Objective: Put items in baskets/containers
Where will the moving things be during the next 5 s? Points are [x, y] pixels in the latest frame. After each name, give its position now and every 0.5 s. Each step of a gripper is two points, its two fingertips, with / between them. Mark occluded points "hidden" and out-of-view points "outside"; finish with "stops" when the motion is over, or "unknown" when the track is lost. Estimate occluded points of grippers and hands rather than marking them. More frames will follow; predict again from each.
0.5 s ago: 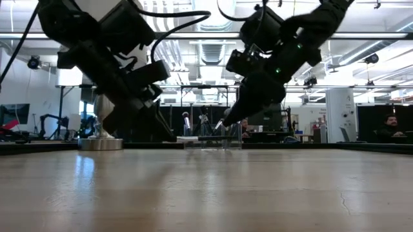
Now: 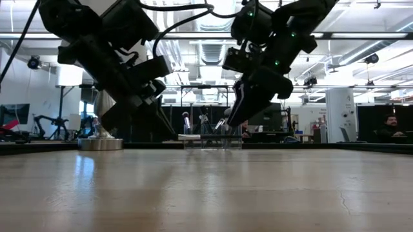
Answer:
black-handled makeup brush: [206, 137] [208, 136] [210, 135] [208, 99] [206, 55] [203, 11] [196, 2] [192, 1] [194, 28] [196, 60] [197, 81]
robot's left gripper: [170, 137]/[170, 137] [174, 133]/[174, 133] [177, 112]/[177, 112] [168, 45]/[168, 45] [178, 47]/[178, 47] [186, 11]/[185, 1] [192, 3]/outside outside [195, 11]/[196, 10] [191, 55]/[191, 55] [196, 84]/[197, 84]
robot's right gripper: [231, 125]/[228, 124] [228, 140]/[226, 139] [234, 148]/[233, 148] [220, 82]/[220, 82] [212, 65]/[212, 65] [211, 40]/[211, 41] [198, 27]/[198, 27] [198, 29]/[198, 29] [202, 59]/[205, 63] [242, 81]/[243, 81] [262, 70]/[262, 70]

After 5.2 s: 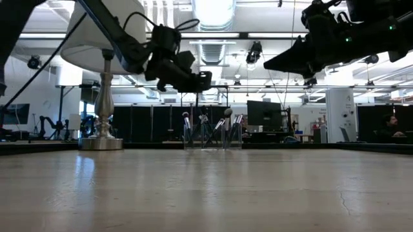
black-handled makeup brush: [197, 90] [195, 102] [191, 118] [188, 129] stops
robot's left gripper: [199, 90]/[200, 90] [200, 99]/[201, 99] [198, 103]/[201, 104] [200, 84]/[203, 84] [175, 63]/[175, 63] [141, 72]/[141, 72] [127, 65]/[127, 65] [120, 73]/[120, 73] [112, 73]/[112, 73] [113, 81]/[113, 81] [113, 80]/[113, 80]
robot's right gripper: [263, 67]/[263, 67] [263, 64]/[263, 64] [262, 63]/[262, 63] [262, 63]/[262, 63] [273, 53]/[273, 53] [299, 68]/[299, 68] [309, 68]/[309, 68] [314, 74]/[314, 74] [314, 75]/[314, 75] stops

